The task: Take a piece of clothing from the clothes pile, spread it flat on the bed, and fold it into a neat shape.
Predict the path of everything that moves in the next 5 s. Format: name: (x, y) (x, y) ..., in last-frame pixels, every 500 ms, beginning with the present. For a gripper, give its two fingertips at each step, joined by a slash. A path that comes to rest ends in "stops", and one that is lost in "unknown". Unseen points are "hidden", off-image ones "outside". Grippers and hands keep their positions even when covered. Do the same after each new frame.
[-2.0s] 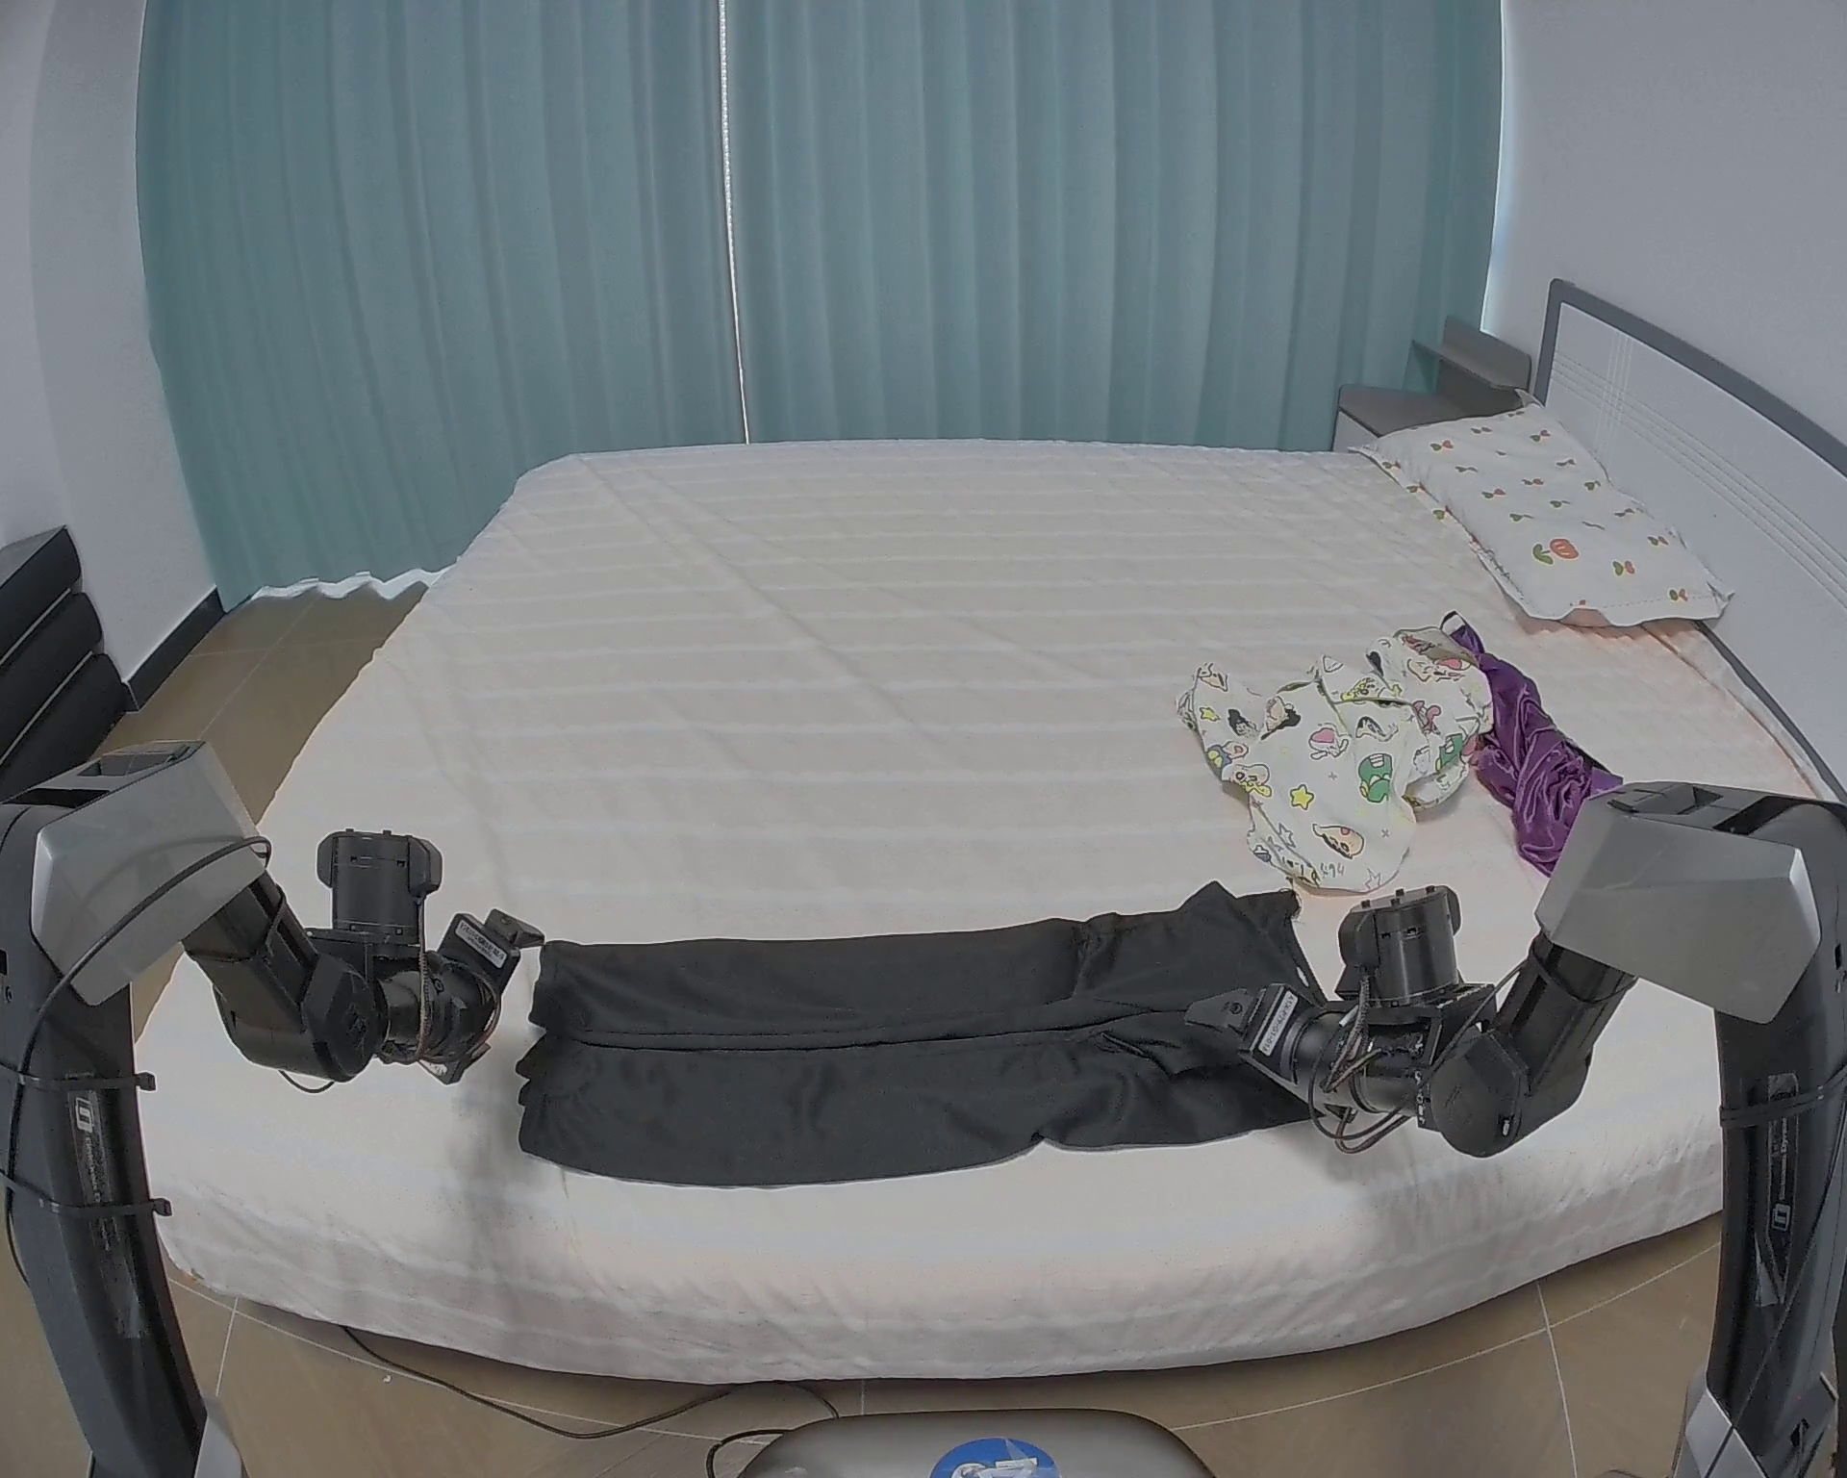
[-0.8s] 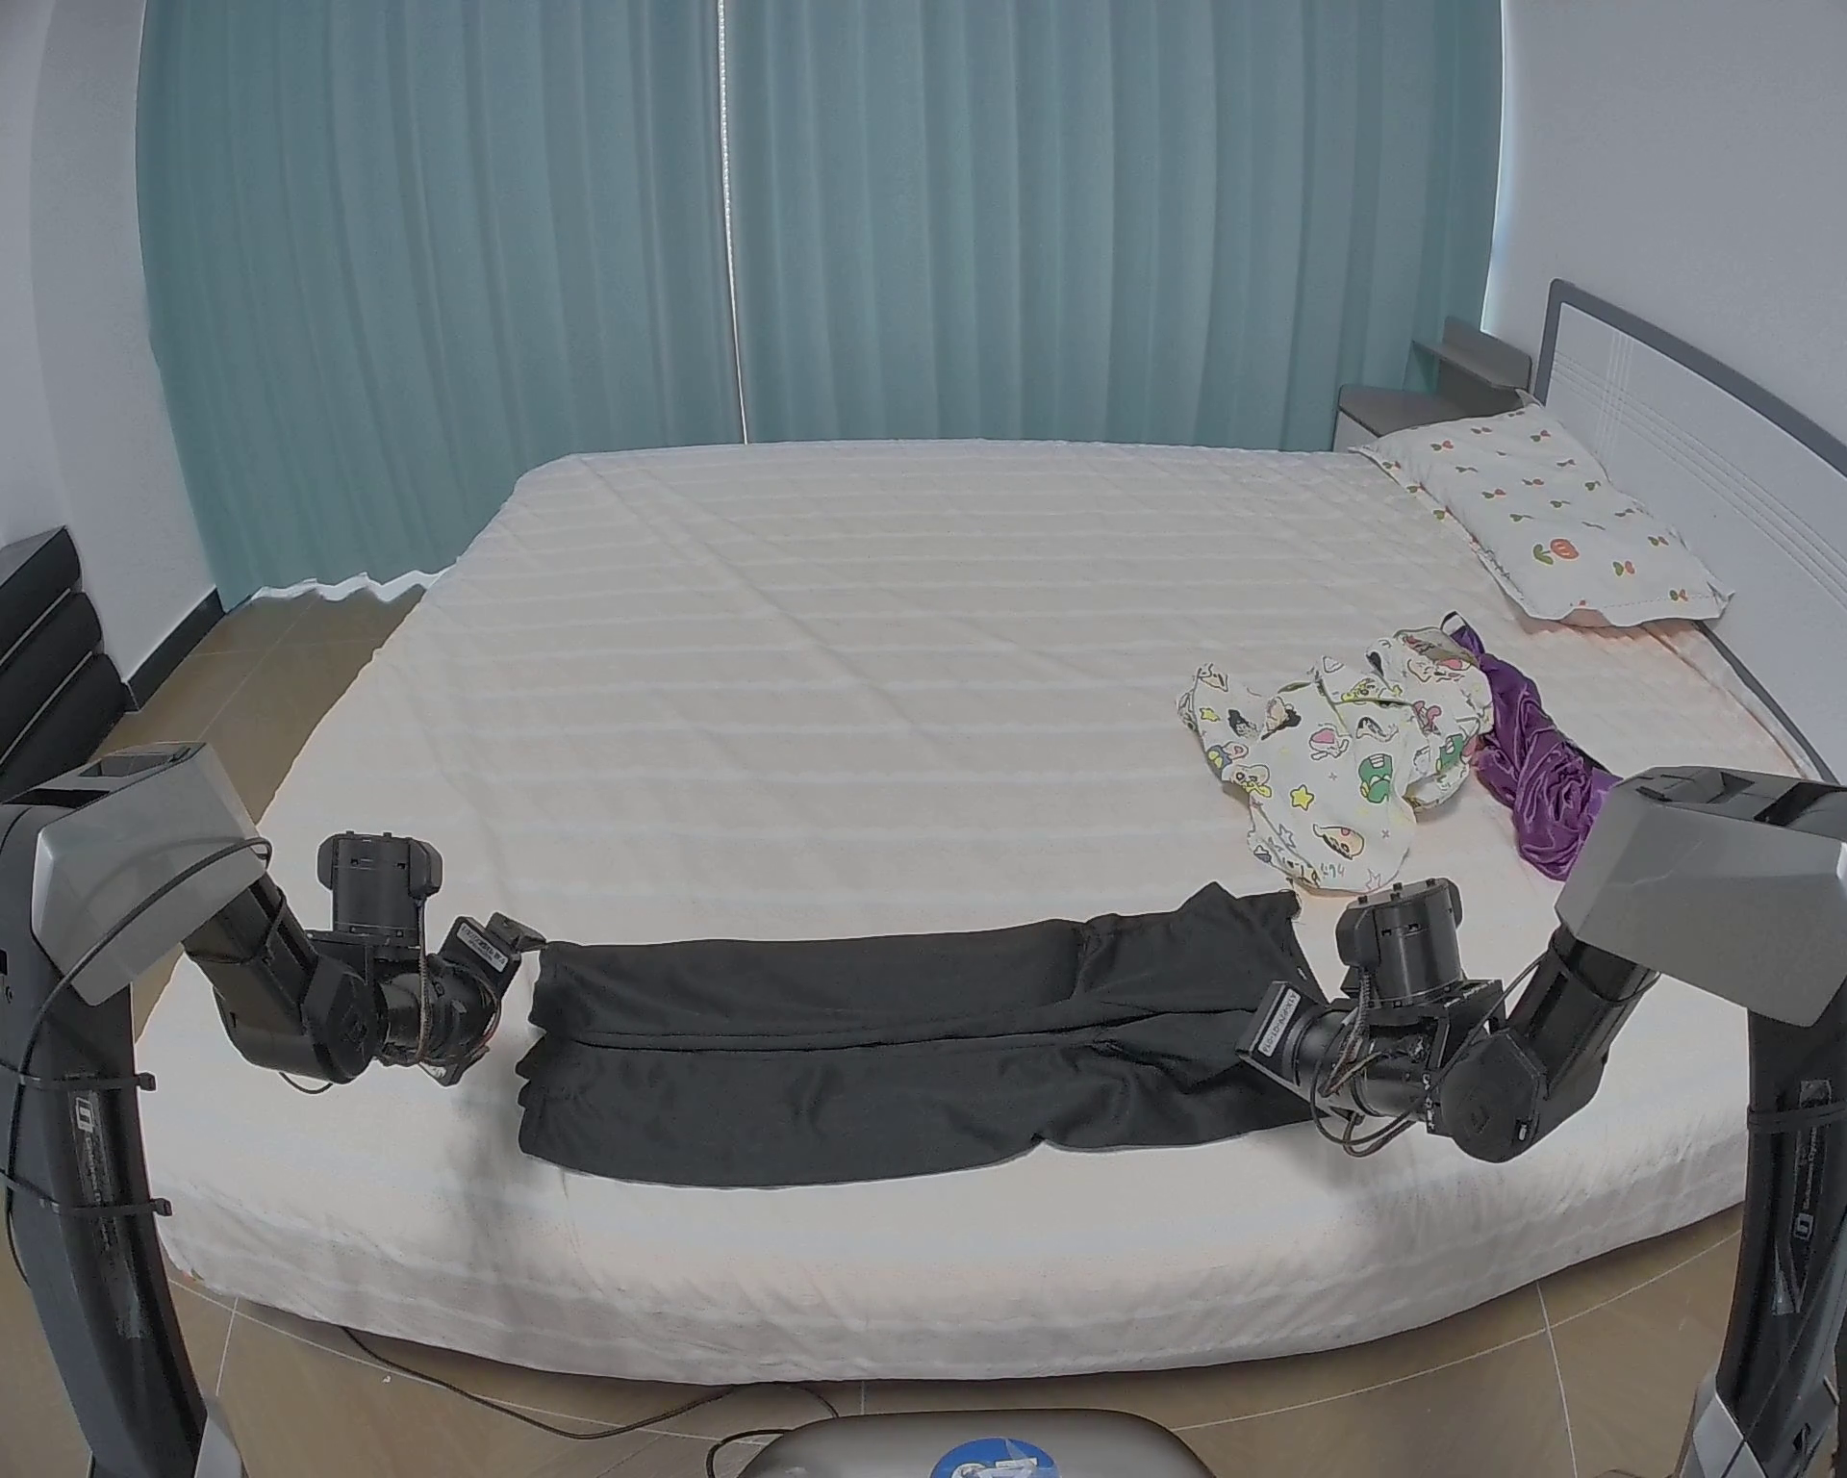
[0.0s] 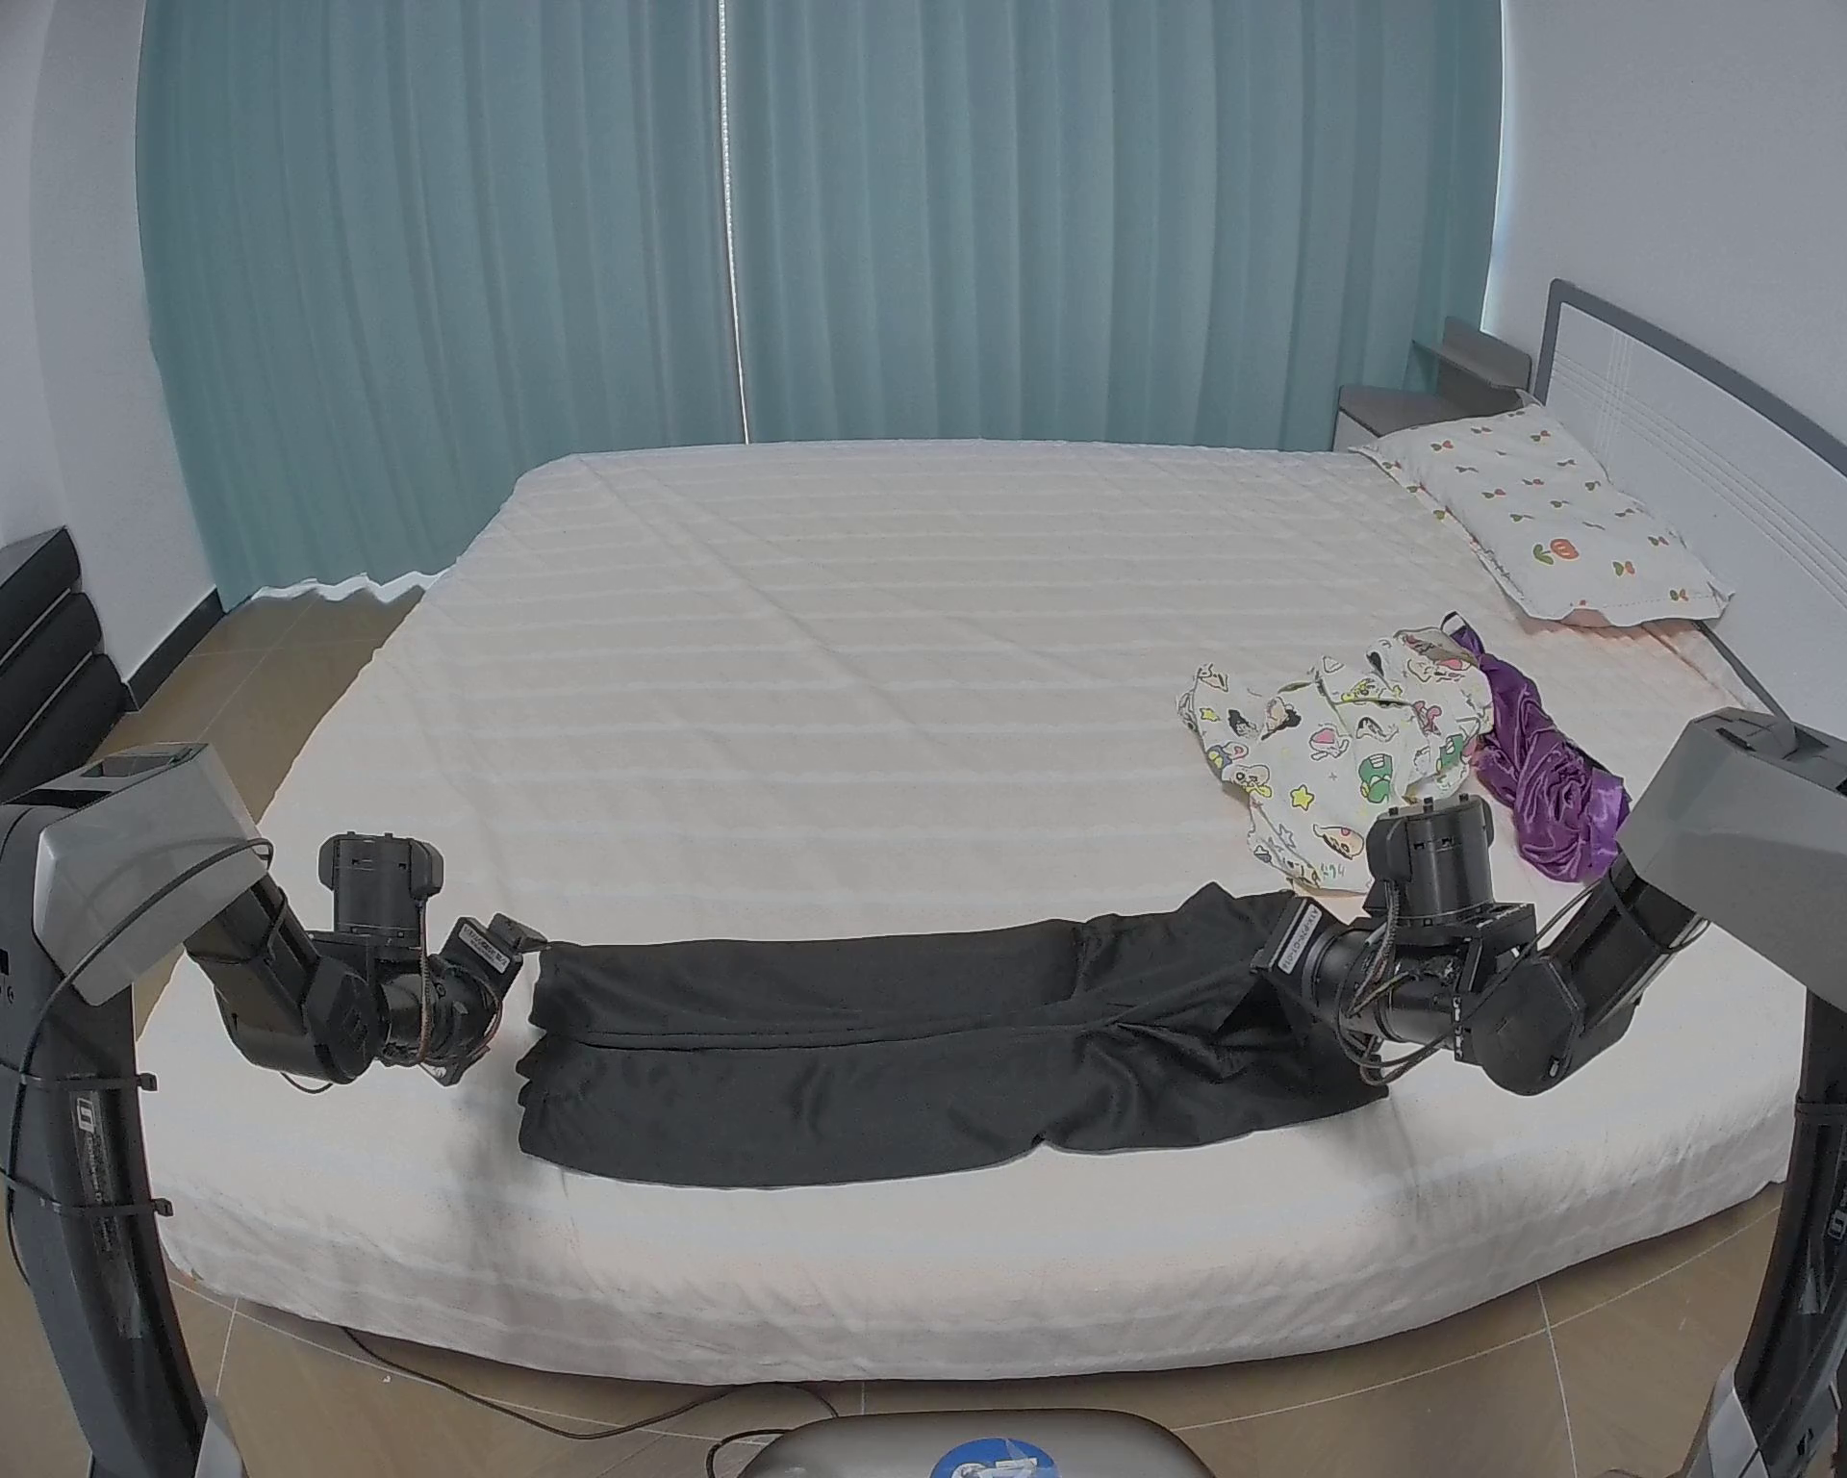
robot's left gripper: (485, 1043)/(542, 943) (485, 1043)/(542, 944) (485, 1043)/(542, 944) (485, 1043)/(542, 944) (485, 1043)/(542, 944) (484, 1047)/(542, 948) (485, 1107)/(565, 1030) (511, 1127)/(601, 1067) (540, 1157)/(546, 1155) (512, 1168)/(518, 1165) (471, 1171)/(572, 1122)
robot's right gripper: (1263, 951)/(1268, 955) (1276, 977)/(1283, 982) (1249, 995)/(1350, 1046) (1249, 1011)/(1342, 1061) (1298, 1057)/(1303, 1059) (1289, 1040)/(1343, 1068) (1277, 1031)/(1370, 1082) stops

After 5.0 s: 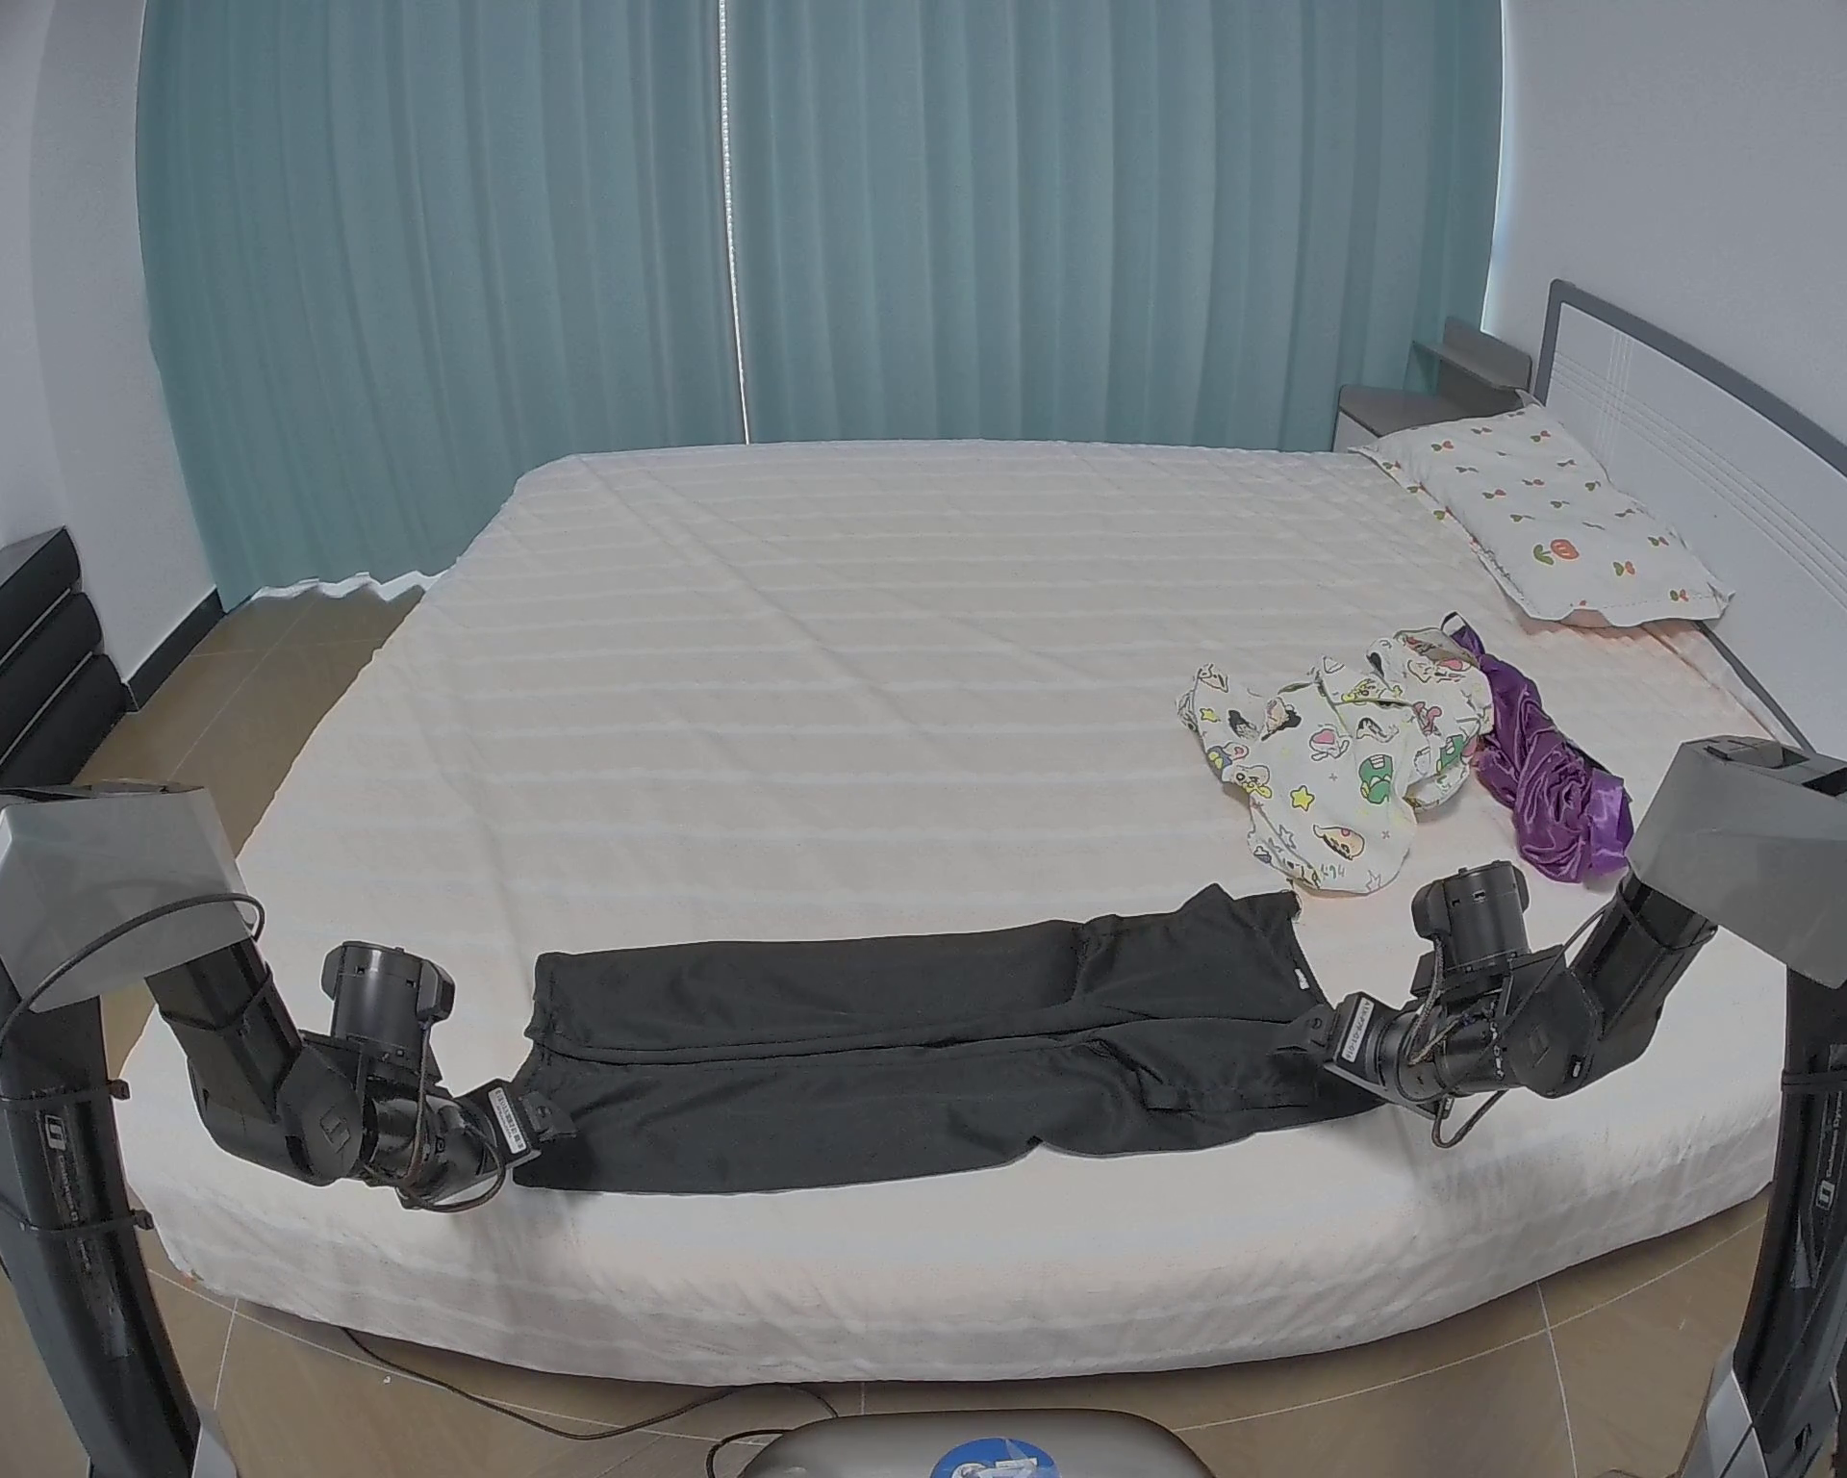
black trousers: (941, 1051) (941, 1051) (941, 1051) (944, 1114) (945, 1123) (946, 1133) (939, 1136) (928, 1137) (924, 1137) (926, 1105) (923, 1080)
robot's left gripper: (471, 1171)/(572, 1122) (491, 1119)/(575, 1044) (479, 1070)/(551, 983) (505, 1079)/(588, 1005) (501, 1118)/(594, 1061) (514, 1133)/(619, 1100) (561, 1146)/(570, 1143) (513, 1123)/(521, 1120) (508, 1116)/(517, 1114) (509, 1108)/(517, 1106) (518, 1062)/(527, 1058)

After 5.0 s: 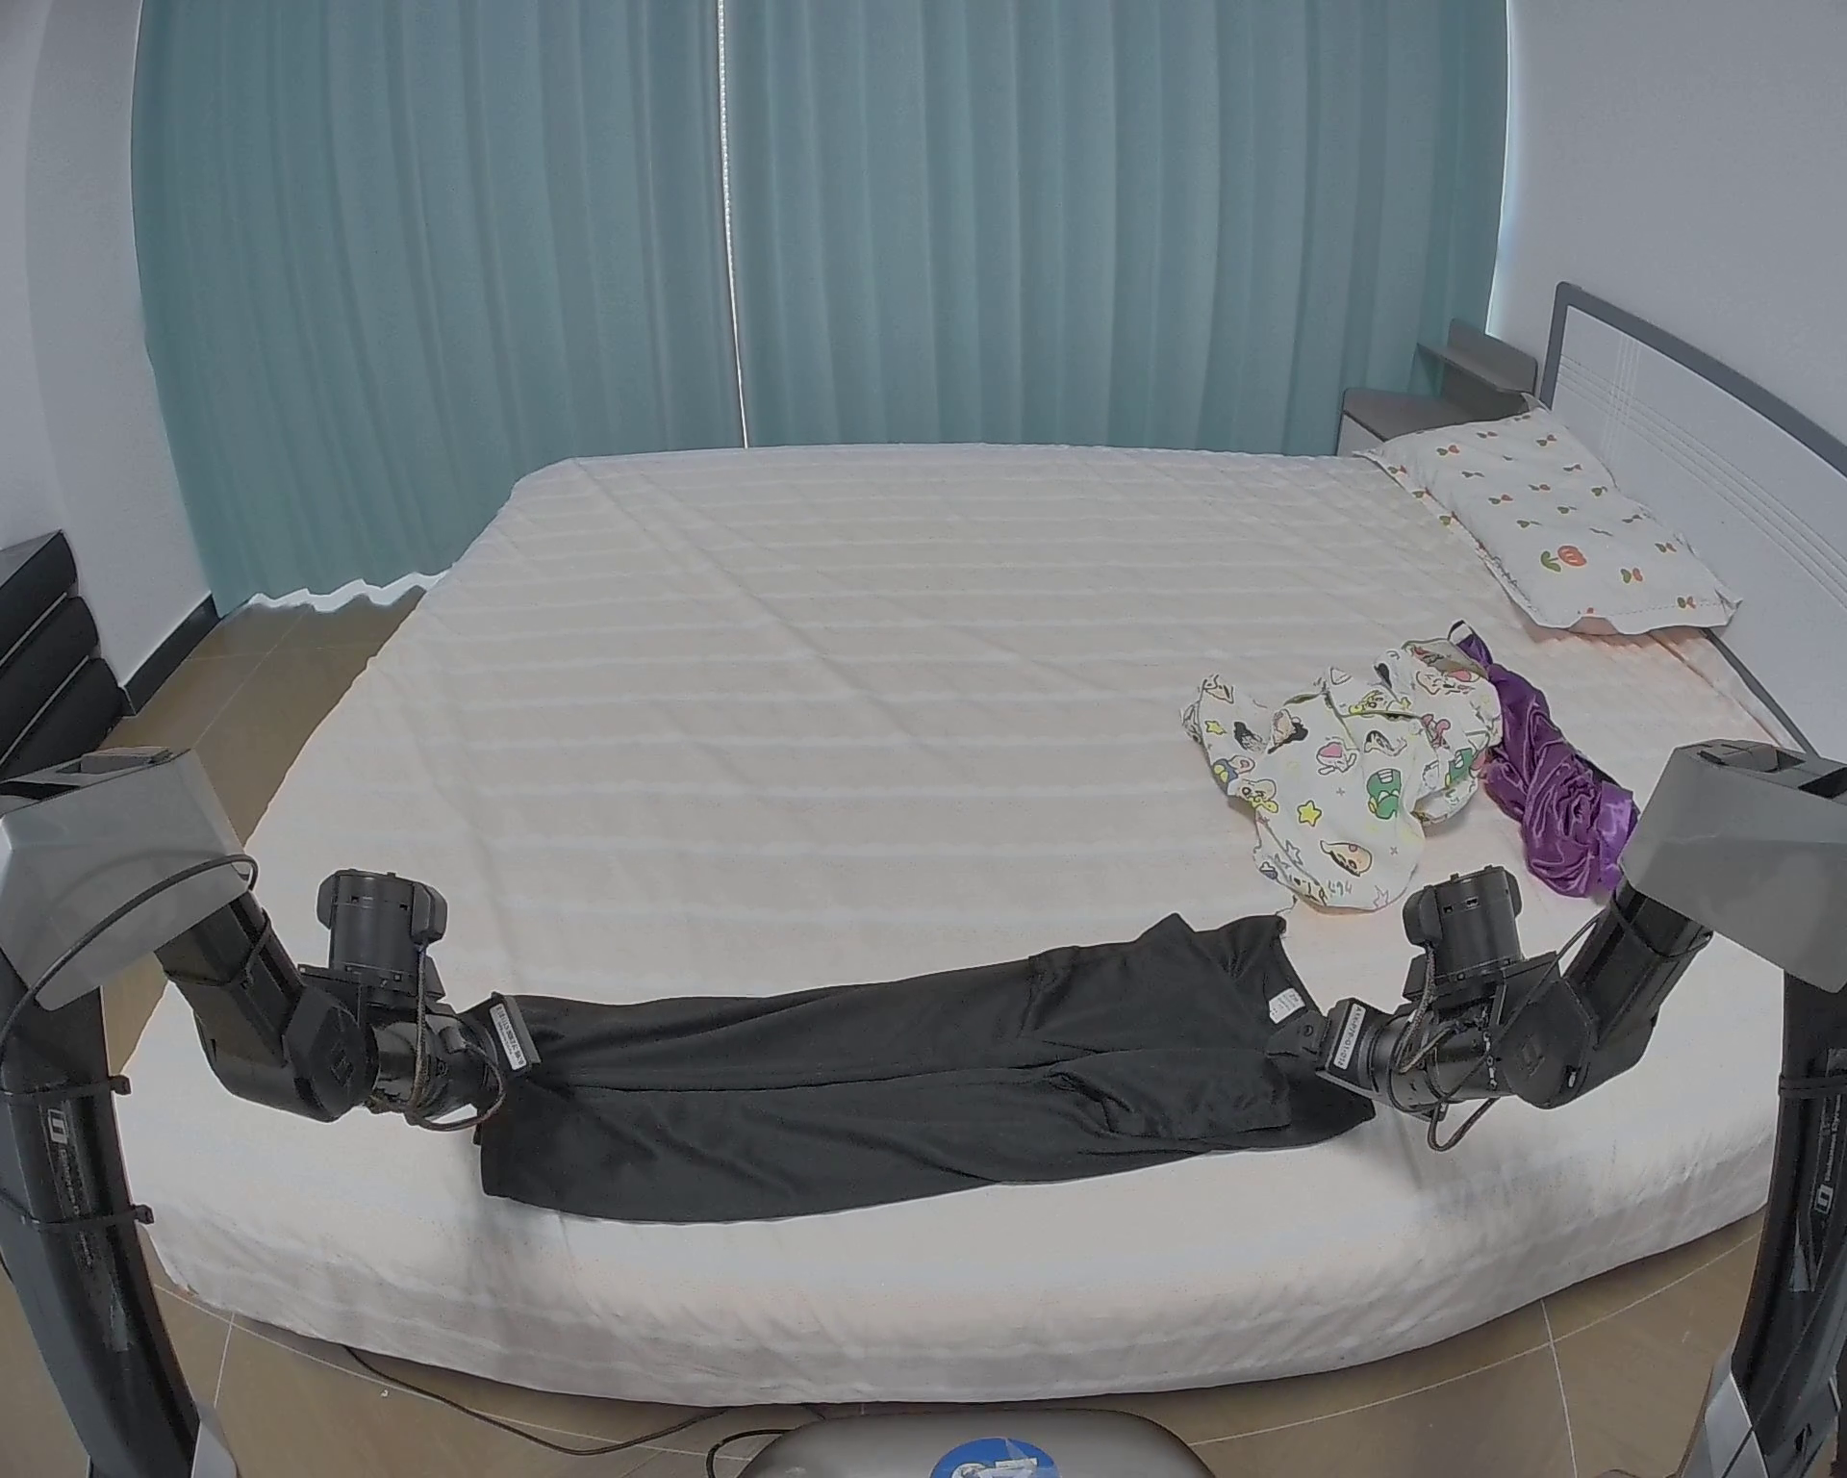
black trousers: (923, 1080) (932, 1080) (883, 1080) (824, 1071) (765, 1062) (717, 1069) (678, 1074) (678, 1074) (691, 1074) (757, 1076) (851, 1080)
robot's left gripper: (518, 1062)/(527, 1058) (554, 1048)/(561, 1043) (568, 1050)/(576, 1045) (593, 1018)/(602, 1013) (683, 977)/(693, 973) (765, 975)/(775, 972) (712, 997)/(830, 934) (618, 1043)/(713, 947) (586, 1061)/(668, 951) (537, 1072)/(608, 960) (520, 1046)/(586, 936)
robot's right gripper: (1276, 1039)/(1373, 1083) (1276, 1037)/(1373, 1082) (1275, 1037)/(1373, 1081) (1276, 1036)/(1373, 1080) (1268, 1043)/(1367, 1086) (1264, 1050)/(1363, 1092) (1261, 1055)/(1361, 1096) (1258, 1061)/(1359, 1101) (1244, 1066)/(1347, 1105) (1218, 1040)/(1320, 1080) (1178, 1016)/(1281, 1055)

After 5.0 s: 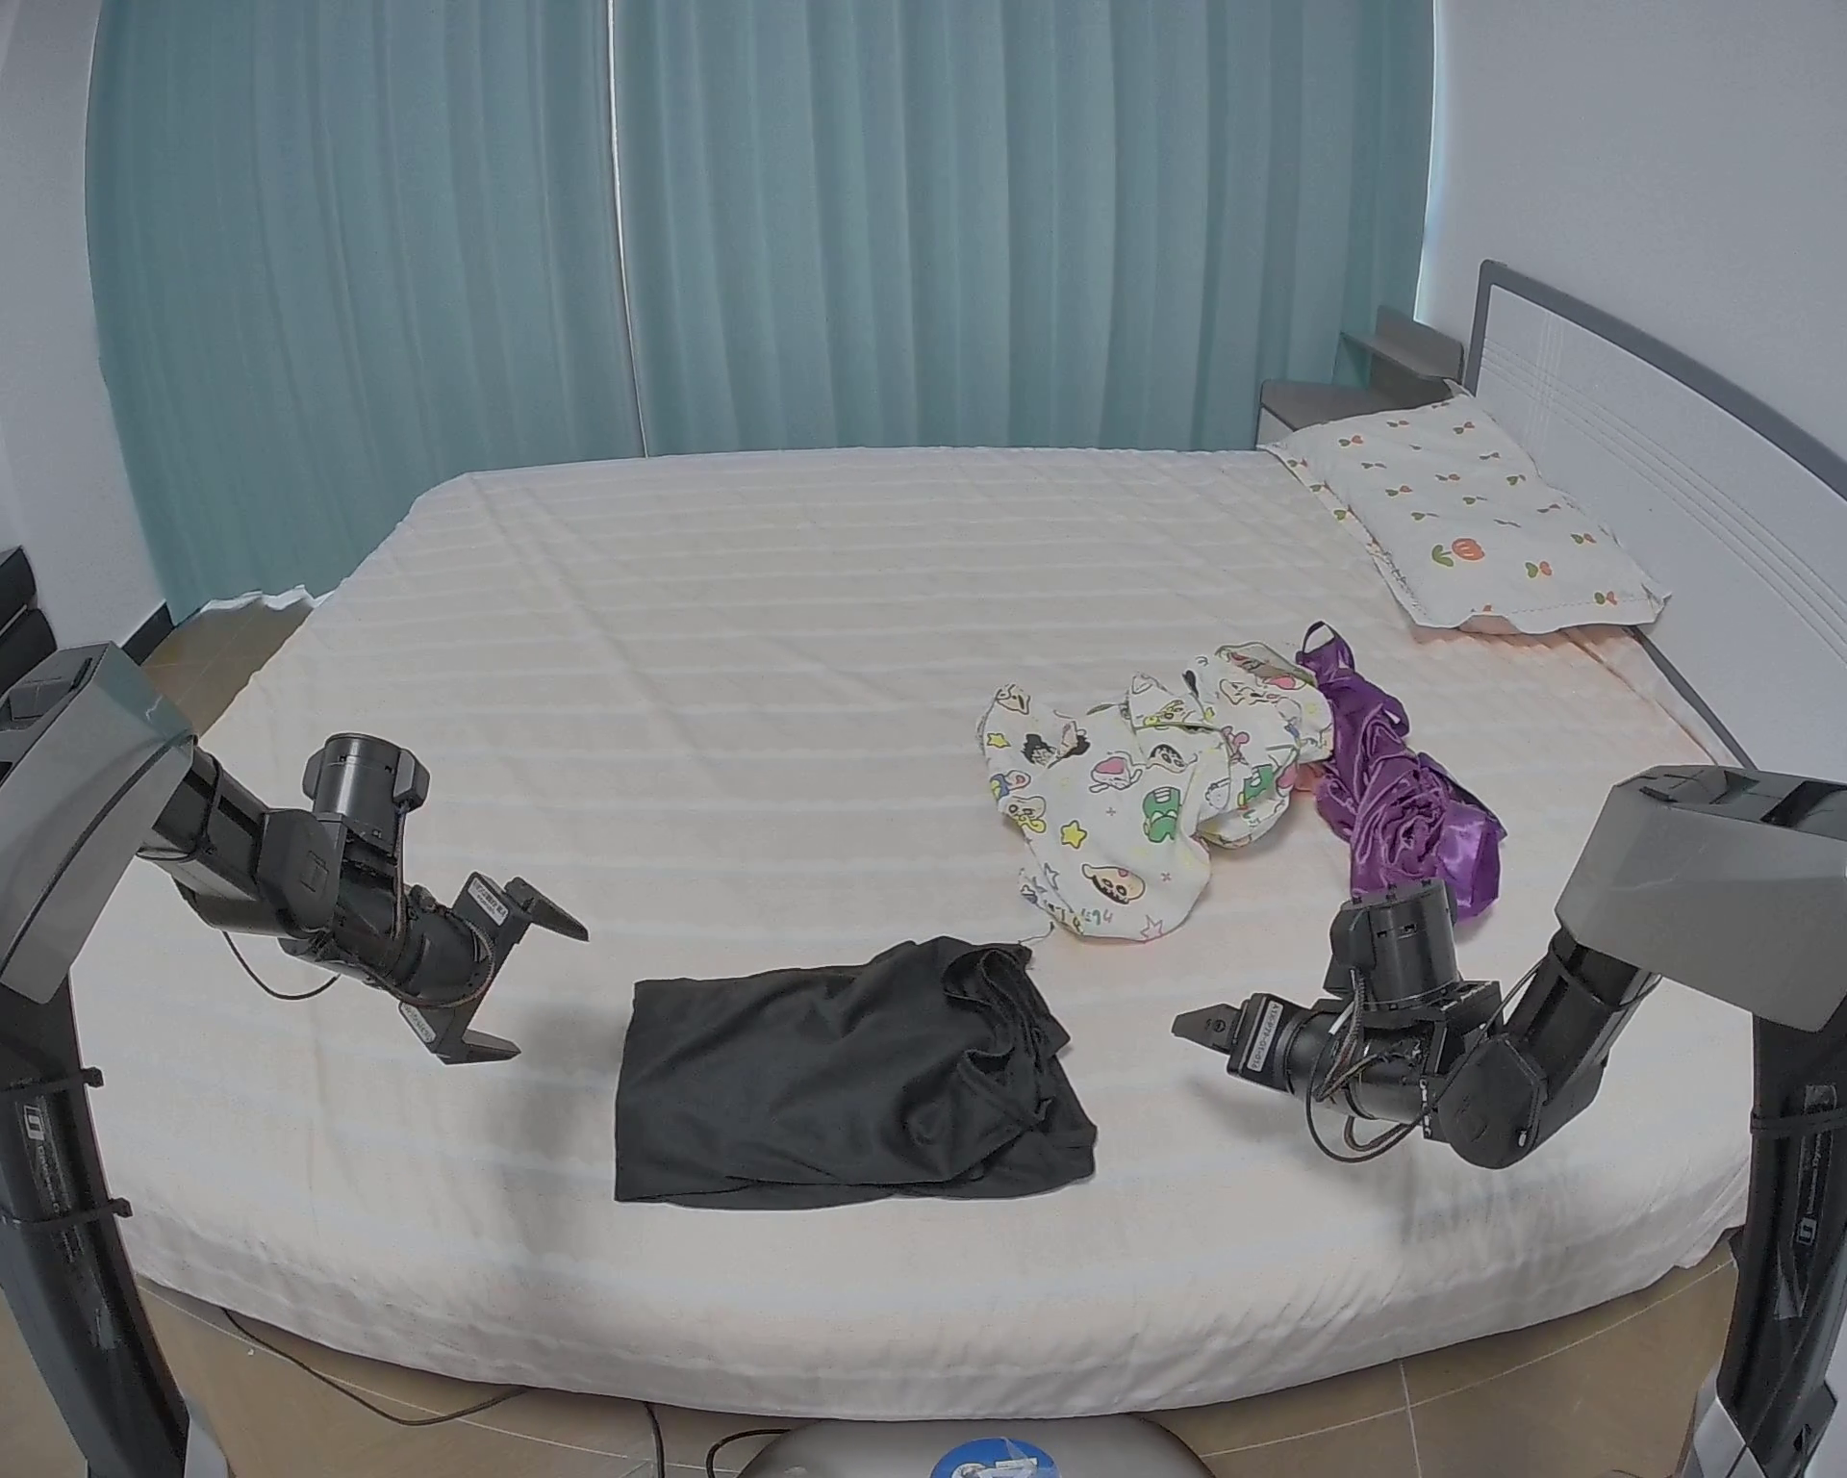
black trousers: (851, 1080) (984, 1085) (1013, 1097) (1013, 1100) (1013, 1100) (1013, 1100) (1015, 1102) (1018, 1110) (1020, 1128) stops
robot's right gripper: (1178, 1016)/(1281, 1055) (1131, 1009)/(1238, 1042) (1168, 1045)/(1217, 1057) (1239, 1080)/(1245, 1081) (1124, 1024)/(1230, 1052) (1191, 1097)/(1198, 1097) (1228, 1122)/(1252, 1124) (1176, 1005)/(1274, 1046) (1123, 954)/(1217, 1001) (1137, 1002)/(1150, 1007) (1184, 989)/(1190, 992)

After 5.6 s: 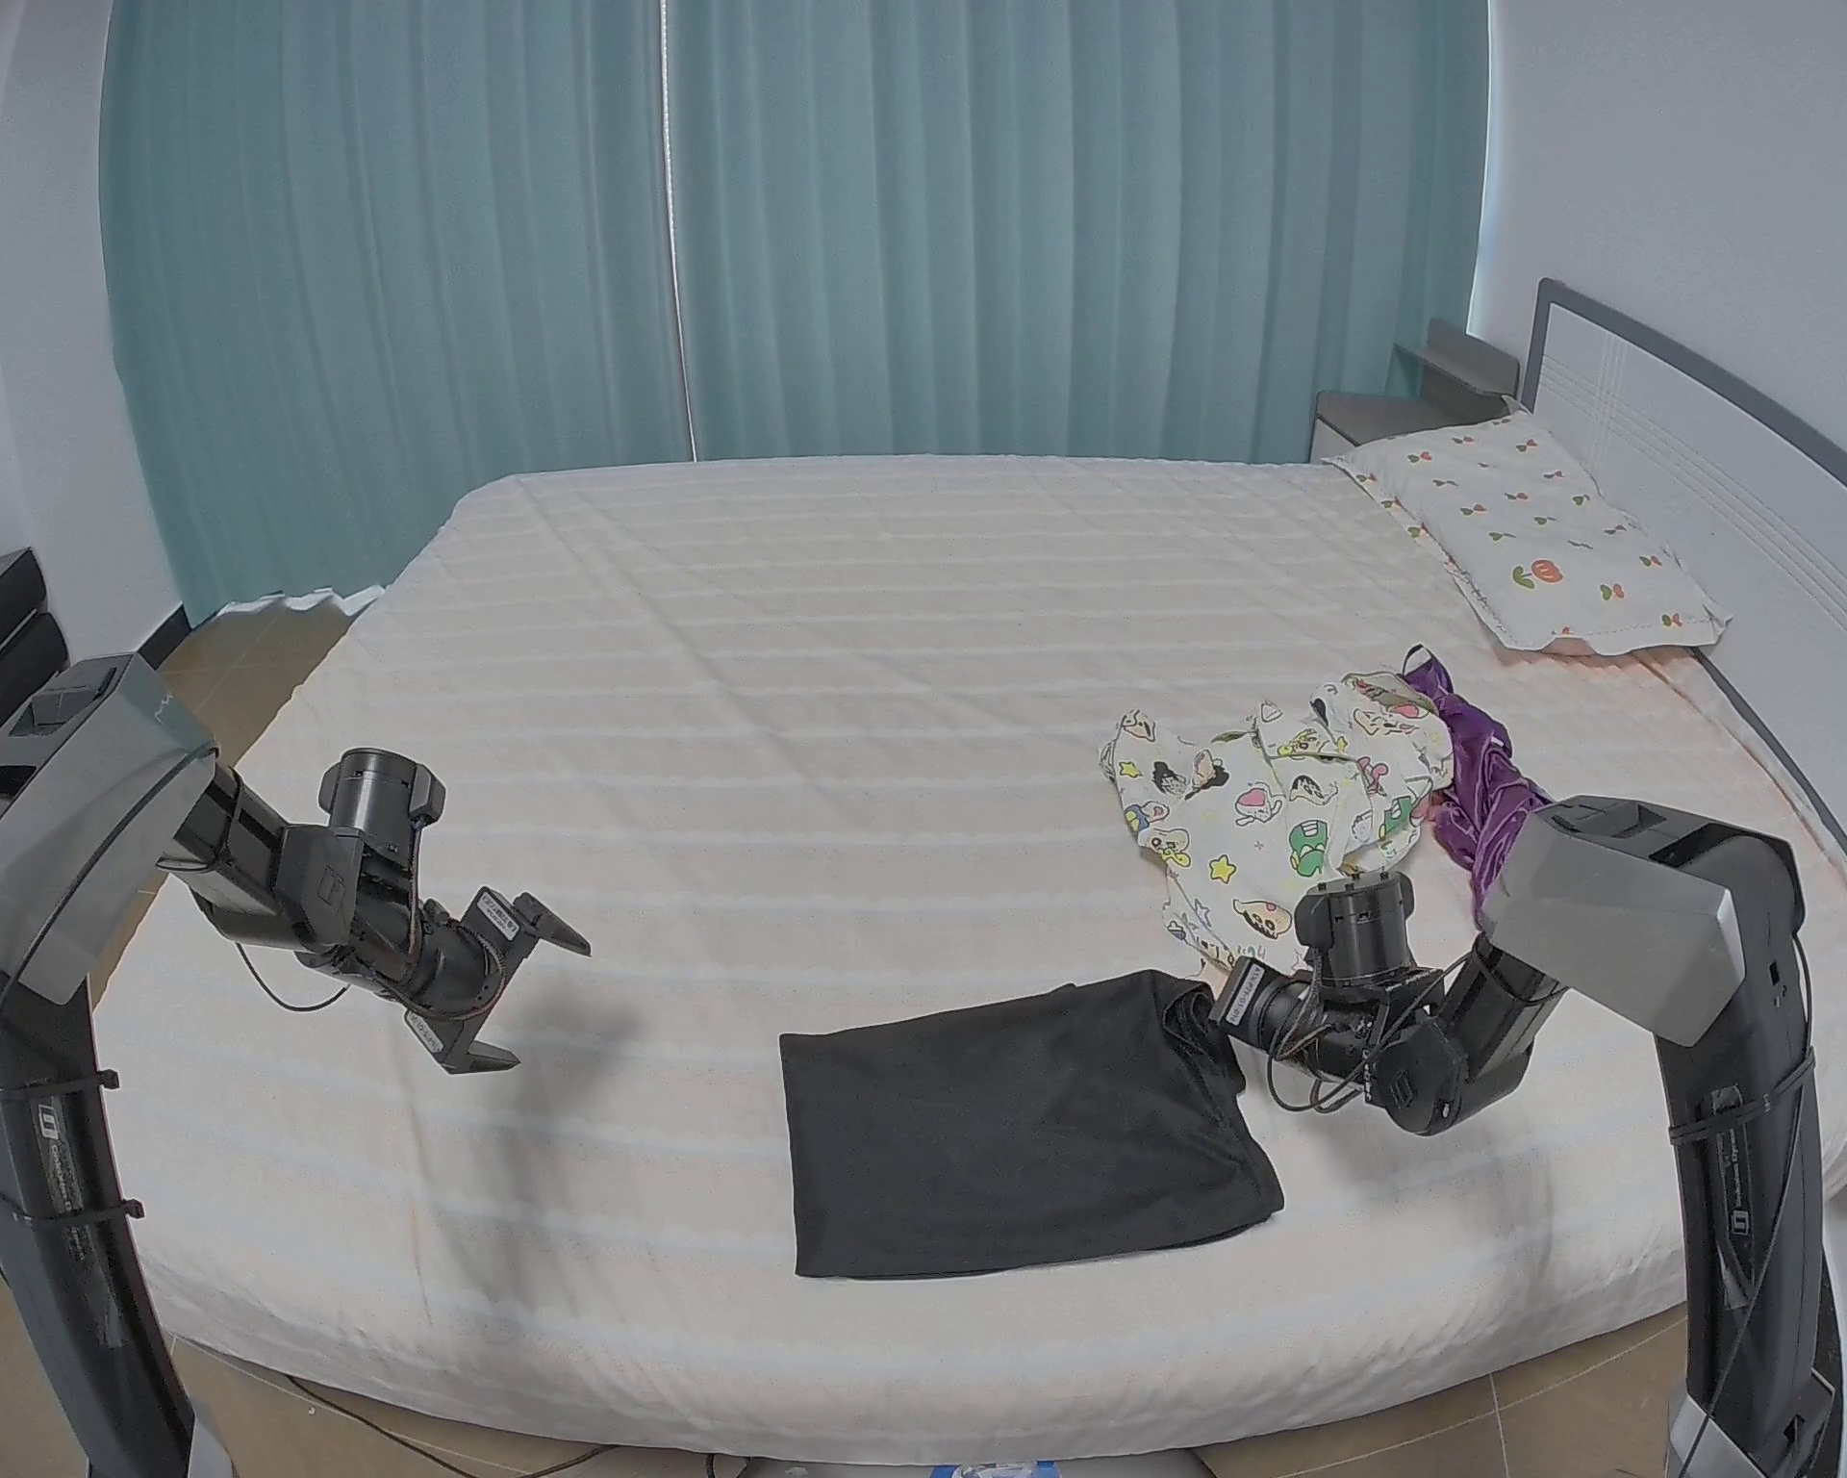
robot's right gripper: (1219, 989)/(1239, 1000) (1166, 949)/(1257, 1002) (1143, 985)/(1242, 1027) (1188, 982)/(1284, 1026) (1224, 982)/(1315, 1030) (1180, 932)/(1260, 999) (1173, 962)/(1202, 985) (1209, 965)/(1214, 969) (1174, 965)/(1259, 1021) (1130, 1061)/(1223, 1077) (1102, 1085)/(1193, 1096)

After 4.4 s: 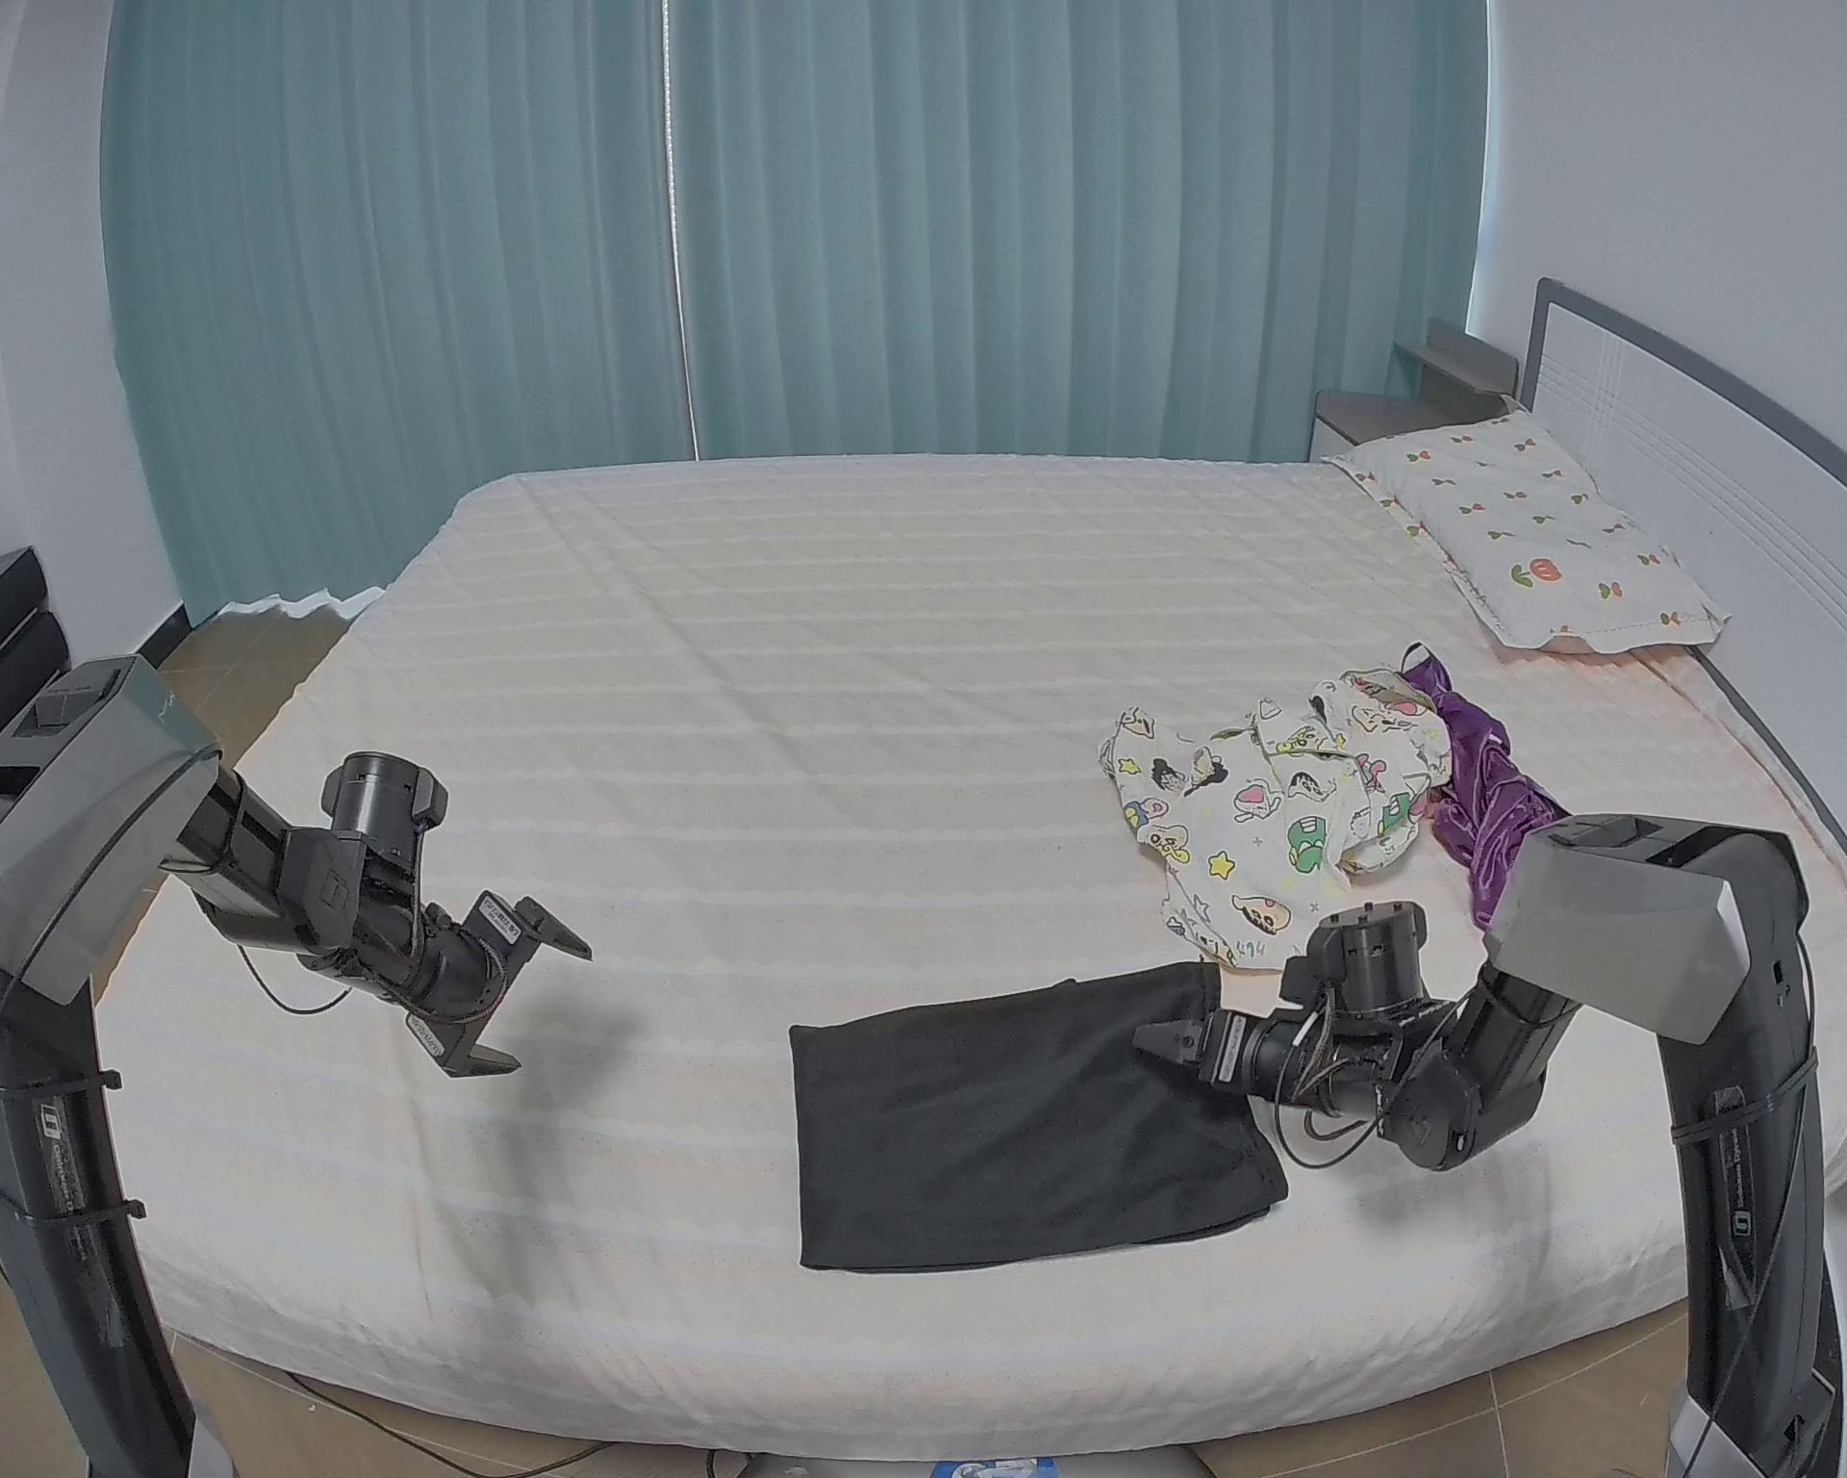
black trousers: (1030, 1123) (1030, 1123) (1036, 1123) (1050, 1126) (1062, 1097) (1079, 1094) (1074, 1091) (1082, 1094) (1082, 1097) (1039, 1103) (967, 1123)
robot's right gripper: (1138, 1040)/(1231, 1060) (1106, 1079)/(1200, 1092) (1150, 1095)/(1159, 1096) (1181, 1081)/(1190, 1084) (1197, 1066)/(1205, 1070) (1214, 1057)/(1222, 1060) (1217, 1050)/(1225, 1054) (1224, 1048)/(1232, 1052) (1224, 1047)/(1232, 1050) (1184, 1040)/(1250, 1067) (1197, 1004)/(1280, 1046)

